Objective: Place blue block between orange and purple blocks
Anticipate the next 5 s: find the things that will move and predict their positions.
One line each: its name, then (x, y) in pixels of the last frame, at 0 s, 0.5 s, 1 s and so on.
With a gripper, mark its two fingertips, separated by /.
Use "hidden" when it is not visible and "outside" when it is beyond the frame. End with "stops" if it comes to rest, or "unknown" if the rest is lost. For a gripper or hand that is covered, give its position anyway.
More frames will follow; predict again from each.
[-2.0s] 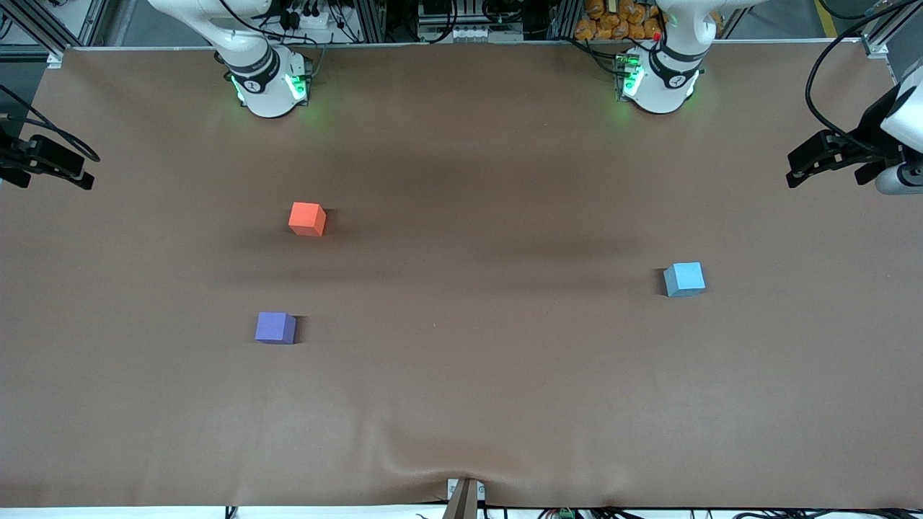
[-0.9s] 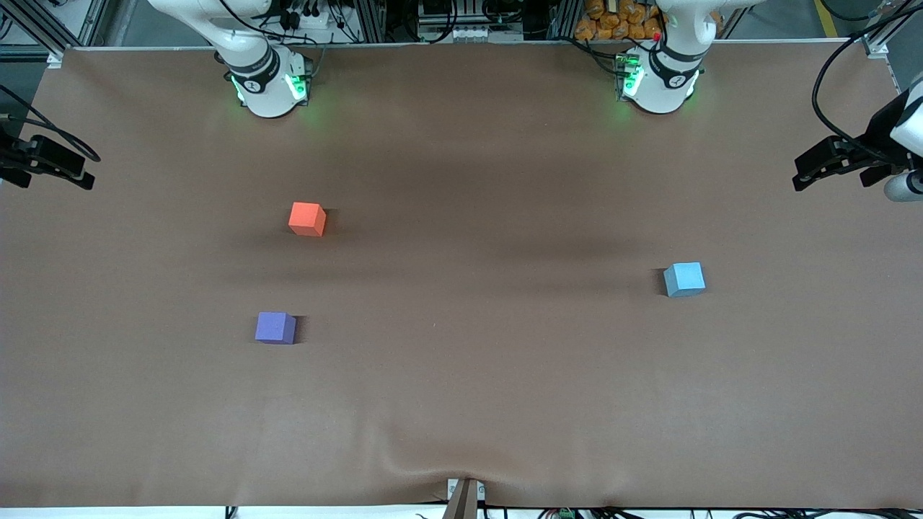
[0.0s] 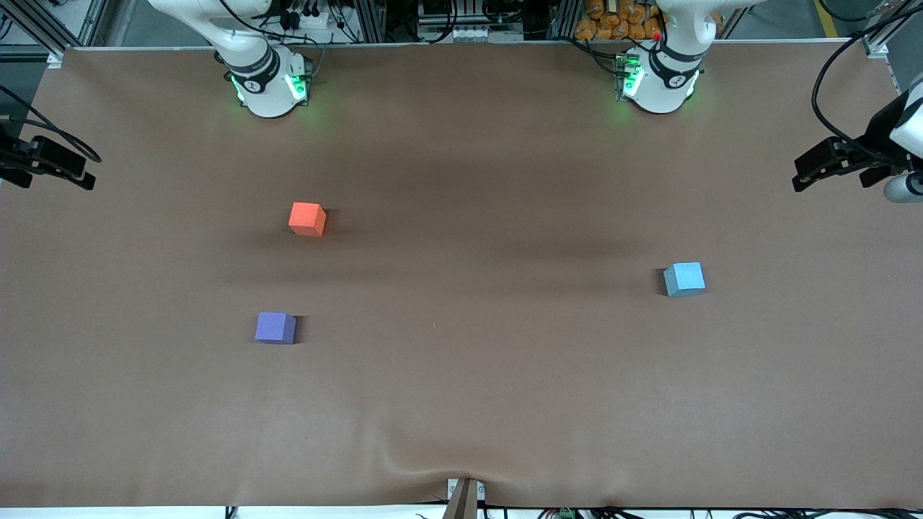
light blue block: (685, 280) (685, 280) (685, 280) (685, 280) (685, 280) (685, 280) hidden hidden hidden hidden (441, 251)
robot's left gripper: (797, 187)/(859, 182) (789, 196)/(849, 191) (735, 248)/(783, 245) (691, 264)/(731, 262) (673, 277)/(710, 275) (669, 279)/(696, 277) (641, 282)/(663, 284) (520, 268)/(542, 269) (438, 249)/(460, 248) (421, 250)/(453, 247) (455, 258)/(498, 251)
robot's right gripper: (32, 182)/(90, 184) (35, 185)/(93, 186) (36, 185)/(94, 187) (40, 187)/(97, 188) (44, 188)/(102, 189) (73, 203)/(128, 202) (94, 220)/(149, 218) (160, 271)/(211, 265) (199, 293)/(248, 284) (272, 284)/(313, 274) (327, 273)/(367, 267)

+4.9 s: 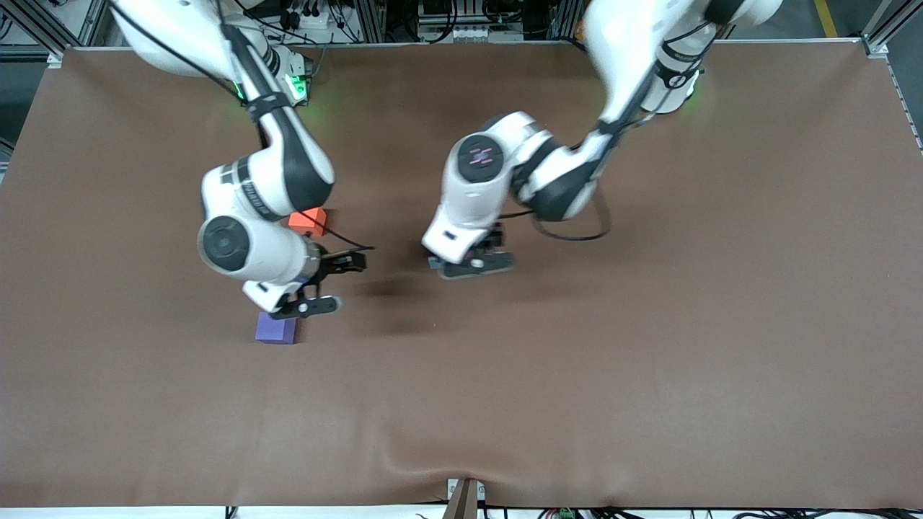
light blue block: (441, 251) (441, 251) (441, 251) (431, 252) (379, 259) (326, 265) (294, 271) stops
robot's left gripper: (436, 255)/(477, 249) (578, 261)/(625, 255) (727, 250)/(779, 244) (786, 233)/(843, 226) (792, 217)/(852, 210) (787, 208)/(849, 203) (773, 192)/(835, 189) stops
robot's right gripper: (317, 273)/(357, 267) (393, 262)/(431, 260) (417, 255)/(453, 253) (420, 257)/(446, 257) (342, 280)/(364, 284) (277, 278)/(298, 279) (281, 274)/(302, 275) (261, 282)/(297, 284) (170, 253)/(215, 255) (76, 205)/(131, 208) (44, 193)/(99, 196)

